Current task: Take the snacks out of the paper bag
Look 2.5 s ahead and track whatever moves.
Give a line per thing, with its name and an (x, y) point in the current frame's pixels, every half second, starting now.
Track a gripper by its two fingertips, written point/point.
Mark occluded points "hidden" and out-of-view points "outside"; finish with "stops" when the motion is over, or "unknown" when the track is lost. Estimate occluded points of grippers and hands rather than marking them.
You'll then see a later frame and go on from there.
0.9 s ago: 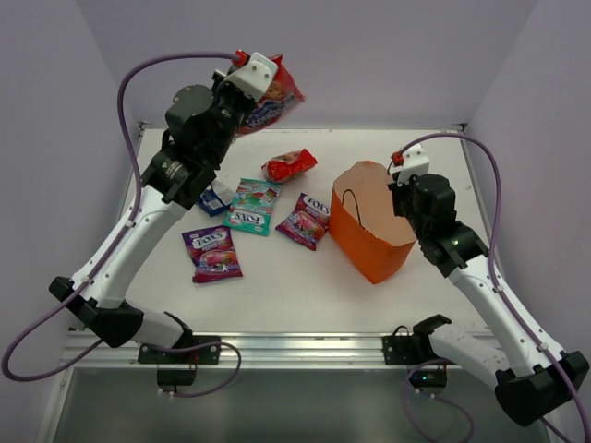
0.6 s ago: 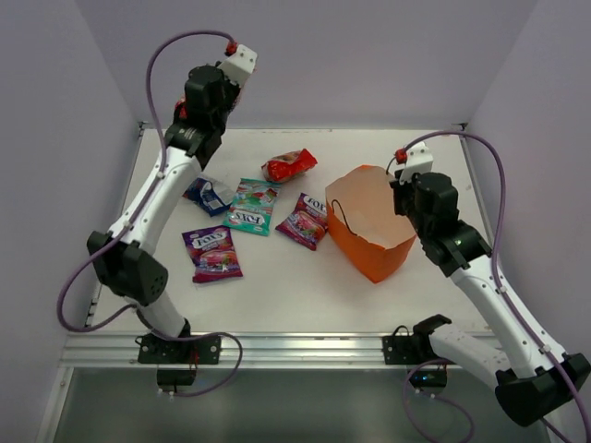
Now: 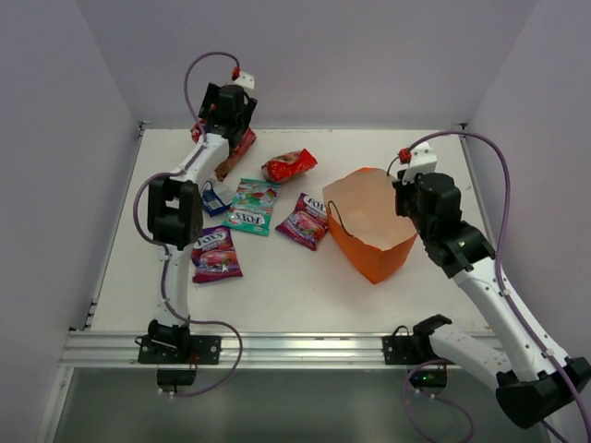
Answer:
large red snack bag: (223, 146) (205, 138) stops
orange paper bag: (371, 223) (398, 189) (404, 186) (394, 187) stops
robot's left gripper: (206, 107)/(234, 116) (158, 81)/(199, 79) (143, 134)/(186, 131) (133, 134)/(178, 131) (58, 156)/(114, 150) (31, 185)/(85, 170)
robot's right gripper: (400, 186)/(400, 186) (433, 164)/(433, 164) (423, 161)/(444, 170) (450, 136)/(490, 150) (531, 211)/outside (510, 211)/(569, 212)

